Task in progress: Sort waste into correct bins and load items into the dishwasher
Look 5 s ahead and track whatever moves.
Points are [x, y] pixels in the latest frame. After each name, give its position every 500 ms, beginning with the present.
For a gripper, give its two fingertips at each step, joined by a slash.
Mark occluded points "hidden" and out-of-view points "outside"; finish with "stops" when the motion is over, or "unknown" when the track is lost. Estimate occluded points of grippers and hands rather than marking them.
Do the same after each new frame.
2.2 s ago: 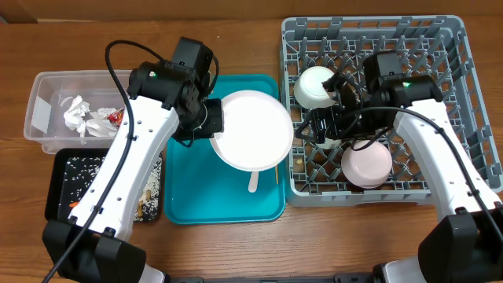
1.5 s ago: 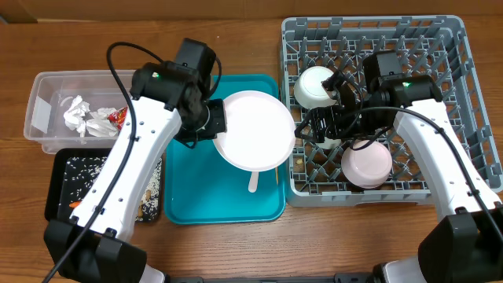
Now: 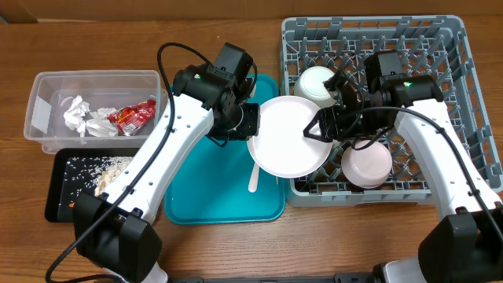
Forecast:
pale pink plate: [289, 137] [287, 136] [284, 136] [299, 117] [334, 75] [387, 58] [394, 62] [388, 71] [379, 73] [372, 80] [372, 82]
robot's left gripper: [250, 134]/[250, 134] [250, 134]/[250, 134] [242, 133]/[247, 133] [230, 136]/[269, 135] stops
robot's right gripper: [306, 135]/[321, 133] [311, 134]/[319, 133] [311, 134]/[312, 133] [317, 124]/[318, 124] [365, 81]/[366, 81] [421, 67]/[424, 68] [432, 71]/[434, 71] [416, 80]/[418, 80] [399, 80]/[401, 80] [370, 79]/[413, 82] [348, 82]/[389, 85]

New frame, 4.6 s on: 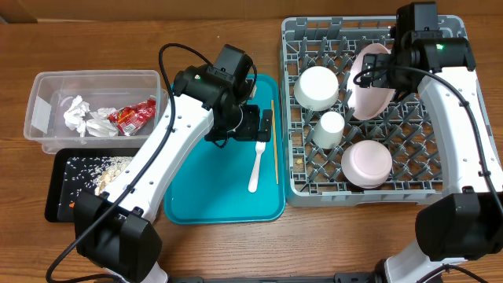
robot's left gripper: [230, 136]/[269, 135] [230, 136]/[269, 135] [232, 132]/[271, 131] [205, 131]/[244, 124] [138, 117]/[173, 95] stops
robot's right gripper: [368, 80]/[412, 82] [338, 80]/[377, 83] [314, 117]/[350, 118] [280, 153]/[313, 148] [223, 169]/[256, 154] [226, 156]/[263, 154] [237, 155]/[272, 155] [239, 156]/[257, 157] [247, 156]/[264, 158] [249, 158]/[264, 160] [253, 159]/[260, 160]

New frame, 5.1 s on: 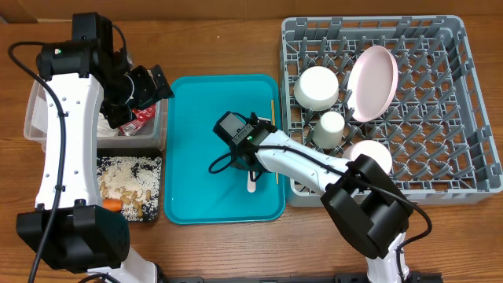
white plastic fork: [253, 163] [253, 164] [272, 146] [291, 129] [310, 112] [365, 106] [362, 109] [358, 112] [356, 112] hidden hidden
robot's right gripper: [253, 159]/[260, 160] [255, 160]/[261, 161] [258, 162]/[260, 162] [256, 155]/[258, 155] [309, 106]/[311, 106] [370, 102]/[373, 102] [365, 104]/[369, 104] [358, 104]/[376, 104] [341, 102]/[358, 103] [269, 121]/[284, 117] [249, 148]/[263, 143]

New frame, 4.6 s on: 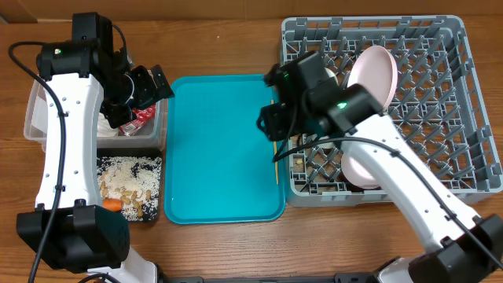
robot's right gripper: [260, 126]/[275, 121] [250, 150]/[265, 145] [260, 154]/[274, 151] [261, 152]/[277, 150] [263, 148]/[280, 144] [264, 147]/[281, 143] [264, 147]/[281, 143] [264, 147]/[283, 140] [265, 141]/[284, 133] [263, 148]/[282, 140] [255, 156]/[279, 144]

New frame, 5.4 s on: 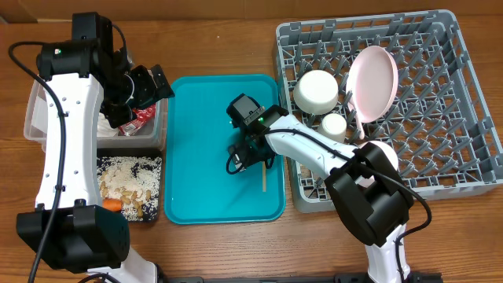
wooden chopstick: [263, 149] [246, 149] [245, 149] [242, 150] [239, 150] [242, 155] [228, 152] [222, 140] stops
robot's right gripper: [244, 163]/[271, 150] [240, 163]/[257, 155] [243, 162]/[254, 157] [247, 161]/[251, 160] [248, 161]/[250, 160] [251, 165]/[251, 165] [268, 139]/[268, 138] [304, 124]/[304, 124] [271, 132]/[284, 128] [220, 143]/[240, 130] [218, 141]/[245, 123]

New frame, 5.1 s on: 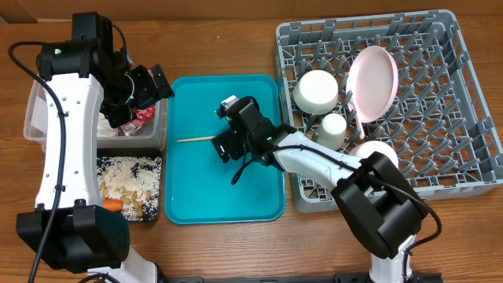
wooden chopstick: [222, 136] [222, 137] [224, 141] [226, 146] [224, 158] [223, 160] [223, 160] [223, 160] [219, 161] [218, 165] [215, 171]
robot's right gripper: [221, 144]/[248, 126] [224, 161]/[251, 143] [207, 142]/[233, 122] [216, 142]/[243, 124] [212, 157]/[236, 139] [211, 168]/[234, 148] [229, 175]/[249, 150] [219, 187]/[235, 158] [212, 185]/[228, 155] [217, 175]/[225, 162] [221, 170]/[224, 166]

